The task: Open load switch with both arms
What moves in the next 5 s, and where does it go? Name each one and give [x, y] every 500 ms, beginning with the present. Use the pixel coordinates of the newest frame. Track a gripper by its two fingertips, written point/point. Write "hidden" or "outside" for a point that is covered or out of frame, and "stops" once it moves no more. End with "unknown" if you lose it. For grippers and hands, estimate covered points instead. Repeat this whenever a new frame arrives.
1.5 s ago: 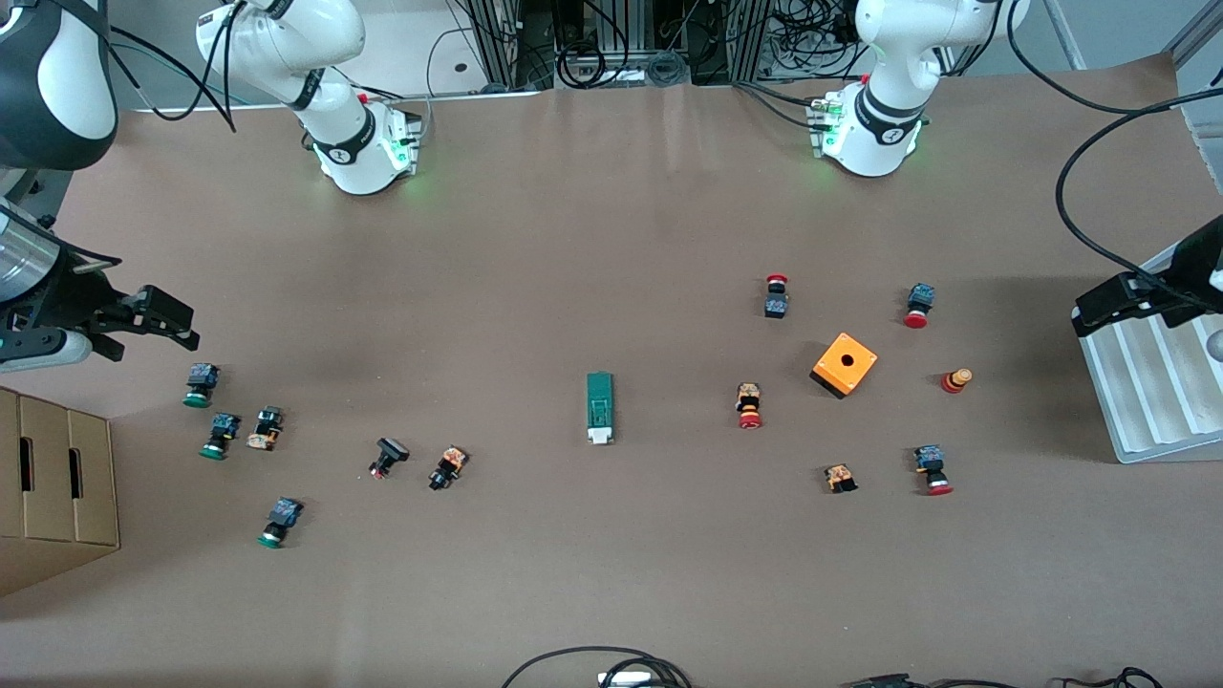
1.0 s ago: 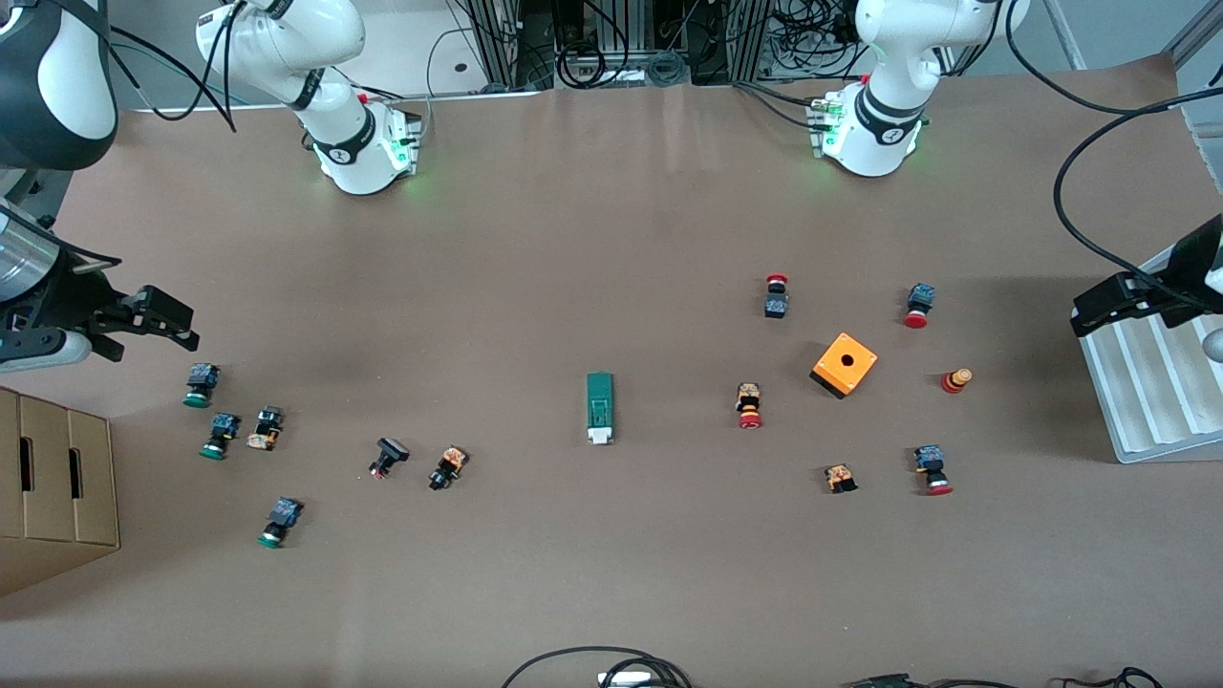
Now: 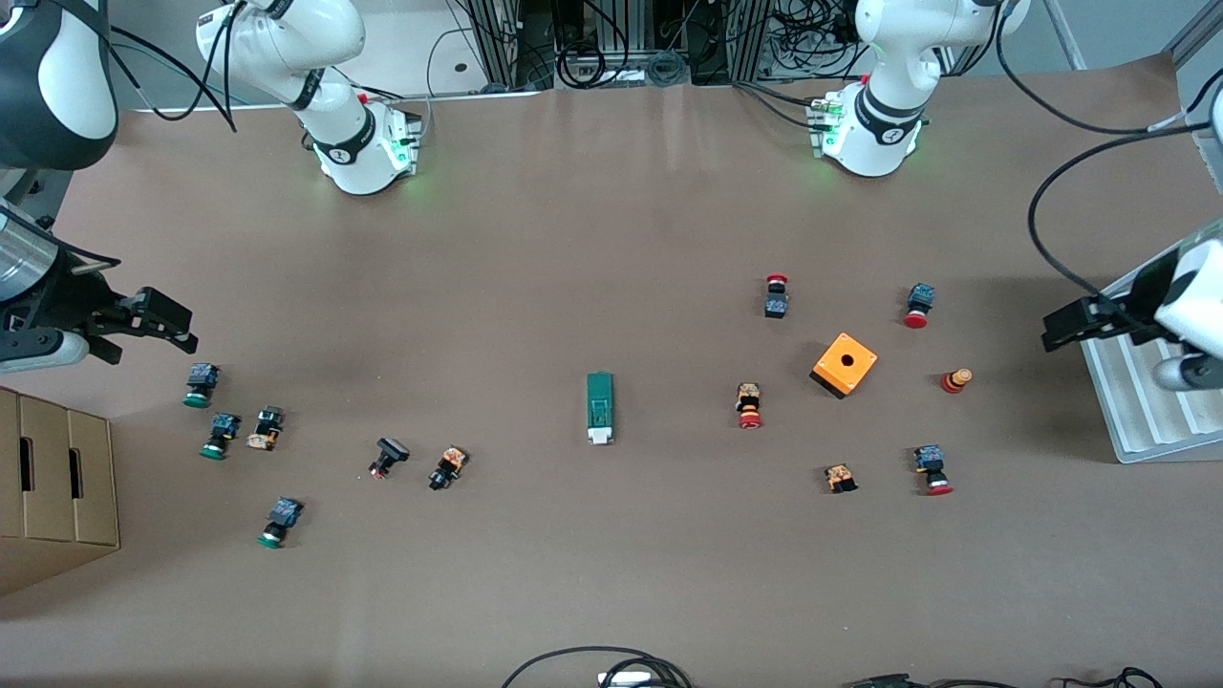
robot's left gripper: [1050, 344]/[1130, 337] [1016, 368]/[1089, 362] [980, 388]/[1056, 388] [909, 396]/[986, 396] [864, 395]/[939, 390] [781, 369]/[851, 356] [696, 316]/[766, 302] [606, 317]/[672, 304] [573, 346]/[633, 335] [559, 358]/[615, 350] [566, 365]/[619, 358]

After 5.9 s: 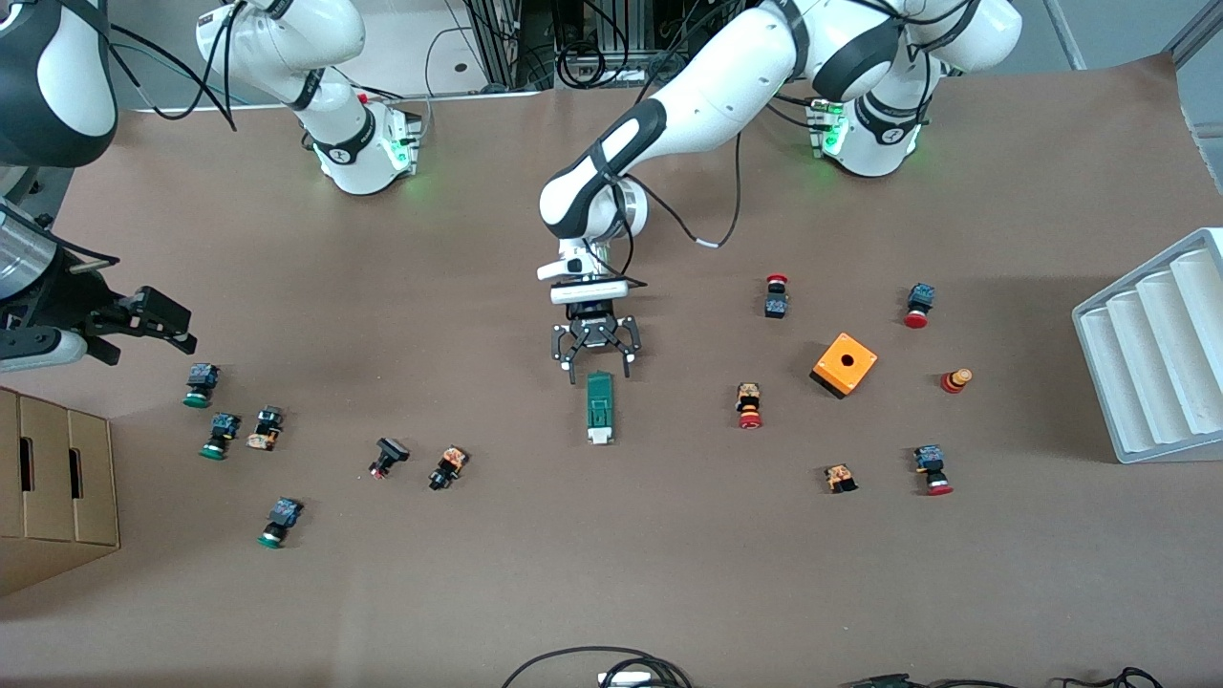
robot's right gripper: [122, 359]/[192, 349] [121, 360]/[191, 350] [126, 360]/[196, 349] [126, 361]/[196, 351] [179, 376]/[245, 363] [297, 395]/[359, 399] [416, 393]/[469, 418] [522, 395]/[562, 433] [571, 408]/[597, 453] [585, 424]/[600, 468] [596, 420]/[603, 461]

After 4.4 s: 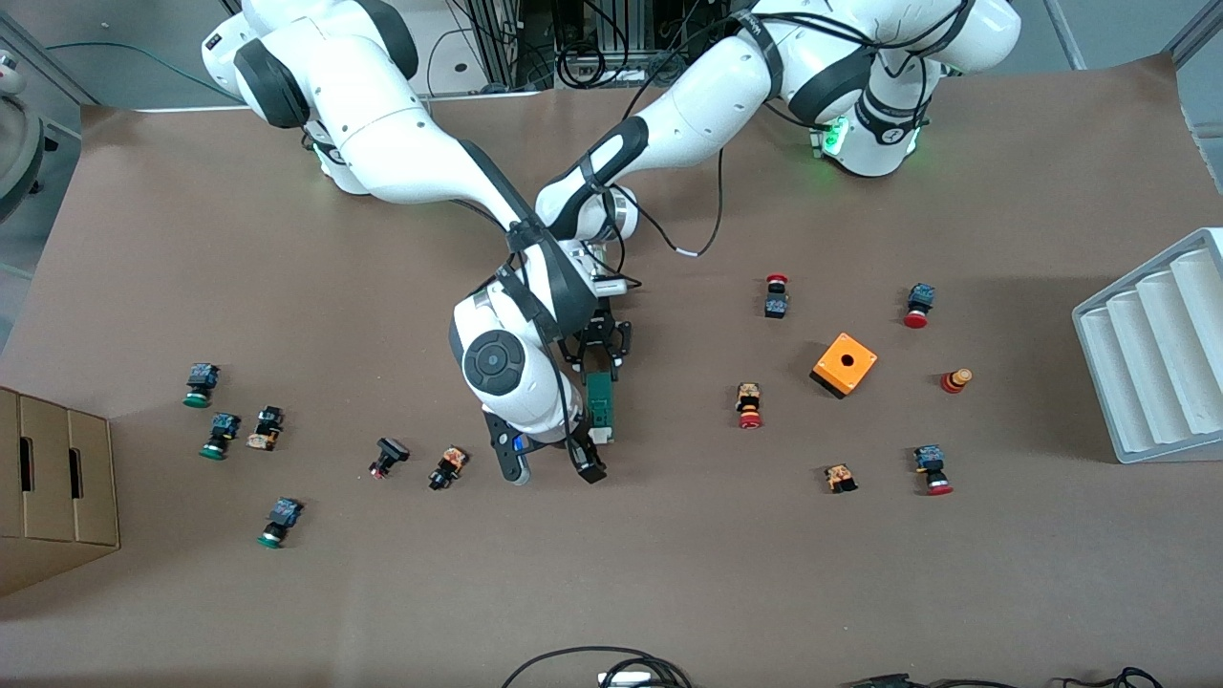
robot's right gripper: [583, 423]/[601, 468] [593, 420]/[601, 462] [600, 419]/[605, 453] [600, 418]/[605, 450] [602, 420]/[606, 447] stops

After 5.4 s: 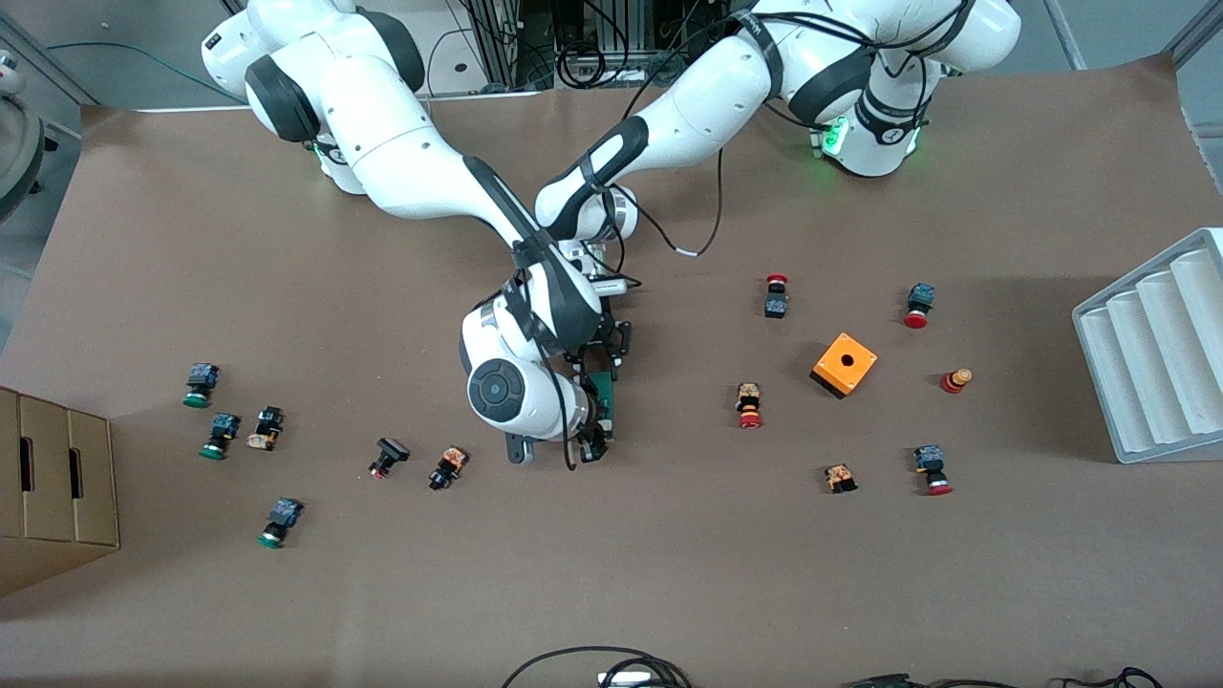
robot's right gripper: [604, 413]/[608, 435] [606, 405]/[610, 425] [606, 402]/[610, 423] [604, 401]/[608, 422] [603, 400]/[606, 417] [601, 392]/[605, 409] [601, 390]/[604, 407] [598, 386]/[602, 403] stops

